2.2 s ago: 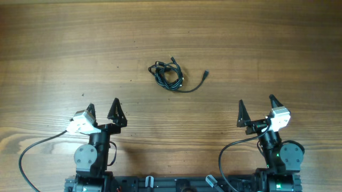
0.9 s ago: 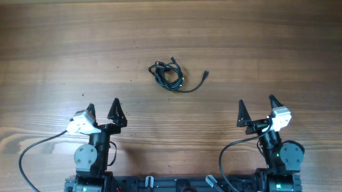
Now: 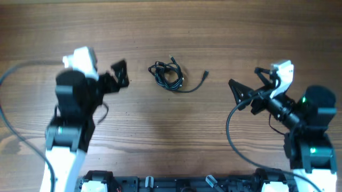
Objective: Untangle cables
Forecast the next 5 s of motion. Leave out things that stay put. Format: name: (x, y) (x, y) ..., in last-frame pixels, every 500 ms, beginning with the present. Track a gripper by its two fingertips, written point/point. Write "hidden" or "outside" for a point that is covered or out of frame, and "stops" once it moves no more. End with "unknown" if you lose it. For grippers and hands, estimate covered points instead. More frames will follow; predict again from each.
tangled black cable bundle: (172, 76) (172, 76) (172, 76) (173, 77) (177, 72) (182, 62) (192, 62) (212, 70) (214, 73) (207, 72) (203, 71)
robot's left gripper: (96, 68)/(123, 62) (115, 53)/(135, 47) (157, 87)/(167, 82) (163, 83)/(168, 80) (169, 83)/(169, 83) (175, 63)/(175, 63) (185, 68)/(185, 67) (191, 58)/(191, 58) (173, 53)/(174, 52) (174, 65)/(183, 61) (182, 68)/(192, 63)
robot's right gripper: (231, 81)/(255, 69) (227, 62)/(246, 64) (228, 65)/(249, 69) (228, 66)/(249, 69) (228, 66)/(249, 70) (210, 59)/(227, 58) (193, 58)/(208, 58) (221, 71)/(223, 71) (227, 74)/(229, 75) (214, 72)/(216, 72) (210, 72)/(211, 72)

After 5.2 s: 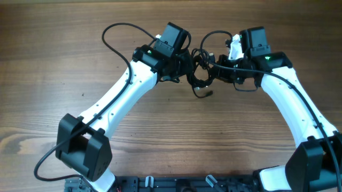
tangled black cable bundle: (201, 71) (201, 71) (201, 71) (202, 70) (201, 65) (205, 68) (212, 87) (219, 98) (219, 98) (216, 93) (212, 72)
robot's left gripper: (185, 69)/(191, 67) (180, 69)/(190, 66) (190, 76)/(194, 75) (189, 76)/(194, 75) (192, 74)/(192, 74) (192, 45)/(192, 45) (170, 53)/(170, 53) (192, 70)/(196, 70) (201, 90)/(210, 91) (205, 100)/(206, 101) (200, 69)/(200, 69)
robot's right gripper: (210, 72)/(211, 73) (209, 72)/(210, 72) (209, 72)/(210, 72) (206, 67)/(207, 67) (203, 60)/(204, 61) (215, 63)/(216, 64) (218, 77)/(226, 81) (243, 74)/(257, 82) (242, 77)/(256, 84) (241, 77)/(255, 84) (218, 65)/(227, 66)

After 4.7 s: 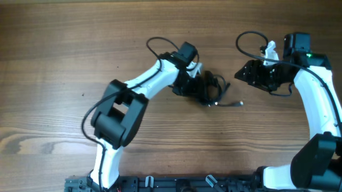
tangled black cable bundle: (214, 90) (212, 60) (214, 57) (206, 56) (211, 54) (202, 54) (193, 55) (193, 69) (206, 102) stops
robot's left gripper: (199, 96)/(199, 96) (204, 68)/(204, 68) (210, 67)/(210, 67) (193, 67)/(193, 67) (197, 57)/(197, 57) (196, 58)/(196, 58) (207, 62)/(207, 62) (200, 77)/(200, 73) (167, 88)/(181, 84) (186, 93)/(201, 102) (194, 102)/(194, 102)
robot's right gripper: (235, 76)/(247, 82) (212, 61)/(220, 62) (210, 50)/(215, 53) (238, 38)/(238, 38) (254, 60)/(254, 60) (234, 57)/(251, 64) (229, 61)/(248, 67) (226, 62)/(243, 68) (226, 65)/(243, 72) stops

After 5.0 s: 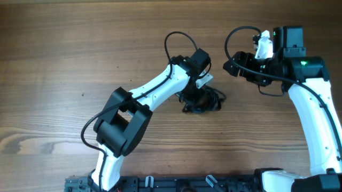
tangled black cable bundle: (205, 100) (196, 49) (197, 49) (209, 51) (208, 50) (207, 44) (213, 46) (214, 56) (215, 68) (214, 67) (206, 55)
robot's left gripper: (194, 102)/(194, 102) (191, 55)/(191, 55) (195, 57)/(195, 56) (199, 61)/(199, 60) (161, 63)/(161, 63) (199, 46)/(200, 46) (203, 46)/(203, 46) (173, 58)/(181, 57) (205, 60)/(217, 63) (214, 72)/(219, 74) (210, 60)/(210, 60)
robot's right gripper: (225, 66)/(242, 73) (214, 50)/(224, 55) (203, 52)/(203, 52) (228, 48)/(228, 48) (292, 46)/(292, 46) (224, 55)/(234, 59) (222, 40)/(227, 42) (229, 60)/(229, 60) (221, 64)/(222, 65) (219, 64)/(219, 64) (238, 68)/(238, 68)

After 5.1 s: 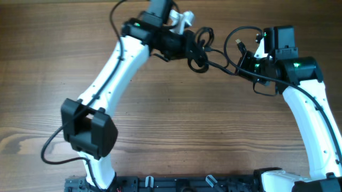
tangled black cable bundle: (204, 52) (176, 24) (180, 24) (188, 32) (191, 39) (192, 39) (192, 31) (187, 31) (175, 39) (181, 45) (184, 37)
robot's left gripper: (200, 52)/(200, 52) (165, 21)/(165, 21) (181, 27)/(181, 27) (188, 34)/(188, 34) (193, 40)/(194, 40) (188, 41)/(188, 41) (191, 32)/(191, 32) (194, 32)/(194, 32) (175, 39)/(175, 38) (185, 41)/(185, 41) (184, 40)/(184, 40)
robot's right gripper: (239, 68)/(240, 69) (222, 68)/(240, 70) (190, 38)/(205, 40) (187, 25)/(201, 30) (198, 29)/(199, 30) (215, 61)/(215, 61) (212, 31)/(212, 31) (198, 34)/(206, 38) (188, 44)/(199, 49) (184, 42)/(196, 44) (186, 50)/(197, 52)

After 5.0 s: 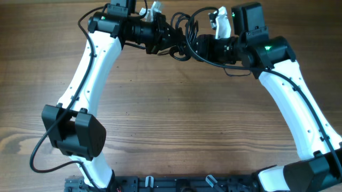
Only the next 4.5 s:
tangled black cable bundle: (184, 37) (179, 35) (184, 40) (230, 68) (222, 92) (199, 115) (199, 115) (201, 116) (196, 104) (192, 94)
robot's left gripper: (184, 40)/(184, 40) (182, 36)/(182, 36) (172, 34)/(172, 34) (129, 32)/(129, 32) (149, 41)/(149, 41) (178, 82)/(178, 82) (191, 109)/(200, 113) (190, 111)/(197, 116) (180, 90)/(180, 90) (145, 66)/(145, 66)
robot's right gripper: (186, 50)/(197, 52) (178, 57)/(182, 59) (216, 59)/(218, 59) (248, 62)/(249, 63) (212, 67)/(219, 68) (234, 61)/(254, 67) (236, 59)/(256, 66) (236, 58)/(256, 65) (222, 57)/(239, 62) (187, 83)/(205, 85)

